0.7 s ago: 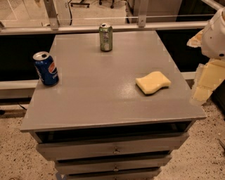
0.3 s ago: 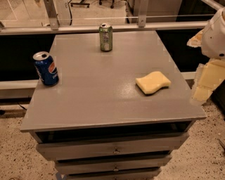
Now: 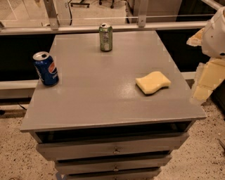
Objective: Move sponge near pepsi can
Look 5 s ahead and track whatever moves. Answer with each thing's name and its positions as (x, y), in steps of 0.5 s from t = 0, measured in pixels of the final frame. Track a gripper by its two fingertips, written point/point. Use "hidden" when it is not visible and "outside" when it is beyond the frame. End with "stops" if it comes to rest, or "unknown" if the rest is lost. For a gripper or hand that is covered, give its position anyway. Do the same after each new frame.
yellow sponge: (153, 83) (153, 83) (153, 83) (153, 83) (153, 83) (151, 79) (150, 77) (148, 75) (134, 72) (116, 68) (103, 66)
robot gripper: (194, 102)/(187, 43) (185, 99)/(179, 44) (175, 97)/(171, 50) (164, 97)/(162, 57) (155, 96)/(154, 66) (152, 90)/(150, 69) (150, 87)/(147, 69) (148, 84)/(145, 67) (134, 81)/(133, 65) (115, 77)/(115, 62) (101, 74)/(103, 59)

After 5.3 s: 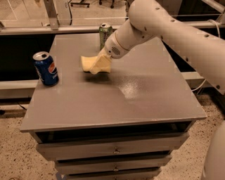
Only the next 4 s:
yellow sponge: (96, 64) (86, 67) (80, 69) (76, 70) (75, 70) (75, 72) stops
robot gripper: (93, 73)/(96, 58) (83, 75)/(86, 61) (77, 78)/(80, 63) (73, 79)/(76, 64) (71, 79)/(75, 64) (69, 83)/(80, 59) (67, 85)/(82, 54) (79, 81)/(93, 47) (101, 74)/(112, 38)

